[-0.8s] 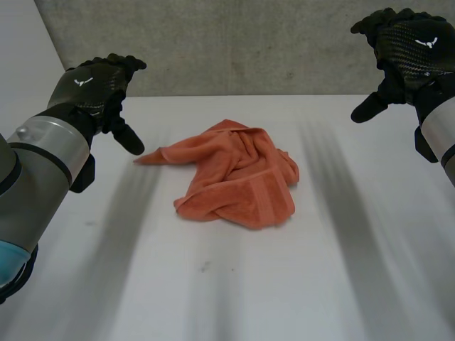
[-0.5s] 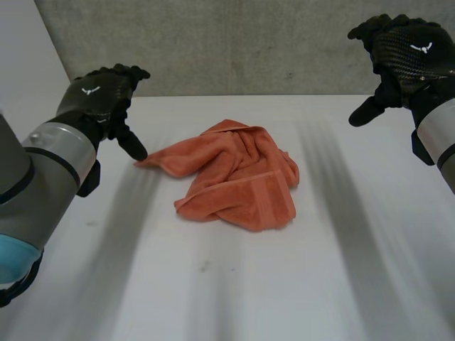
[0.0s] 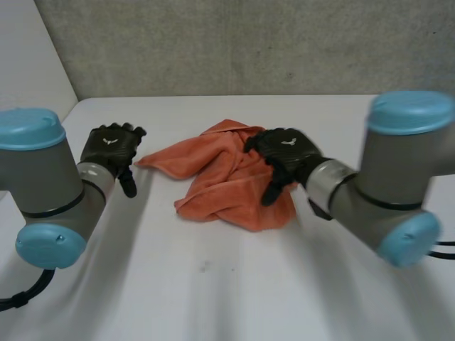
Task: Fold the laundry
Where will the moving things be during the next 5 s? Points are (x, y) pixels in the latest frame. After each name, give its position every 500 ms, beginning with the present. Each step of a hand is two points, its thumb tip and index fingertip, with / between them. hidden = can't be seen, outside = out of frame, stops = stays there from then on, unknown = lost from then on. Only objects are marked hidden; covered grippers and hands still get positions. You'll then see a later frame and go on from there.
orange towel: (233, 175) (248, 121) (263, 100) (274, 122) (220, 184) (218, 140) (227, 140) (234, 158) (237, 166) stops
left hand: (132, 195)/(144, 133) (132, 192)/(139, 128) (154, 199)/(156, 135) (179, 197)/(181, 155) (108, 145)/(114, 124) (90, 68)/(97, 47) (98, 111)/(106, 83) (109, 185)/(117, 149) (113, 205)/(122, 161) (149, 194)/(156, 151) (128, 179)/(131, 159)
right hand: (265, 202)/(246, 148) outside outside outside (358, 166)/(347, 152) (365, 48)/(357, 36) (367, 85)/(360, 71) (367, 167)/(360, 152) (366, 195)/(360, 180) (365, 200)/(359, 186) (365, 198)/(360, 185)

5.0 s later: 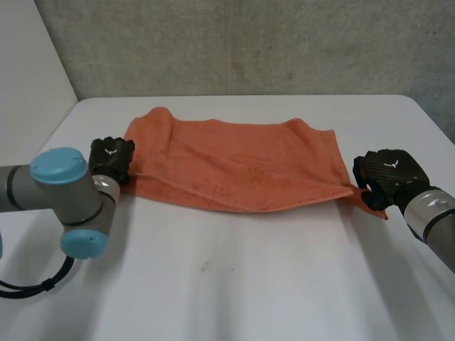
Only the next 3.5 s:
orange towel: (238, 165) (234, 180) (231, 194) (229, 199) (224, 187) (231, 191) (261, 195) (292, 200)
left hand: (128, 179)/(131, 159) (86, 201)/(93, 181) (60, 212)/(70, 193) (91, 182)/(102, 164) (100, 160)/(112, 132) (96, 158)/(111, 102) (104, 174)/(116, 114) (113, 191)/(122, 126)
right hand: (365, 198)/(360, 185) (393, 222)/(385, 210) (407, 232)/(395, 219) (371, 186)/(353, 165) (351, 155)/(337, 122) (370, 149)/(359, 90) outside outside

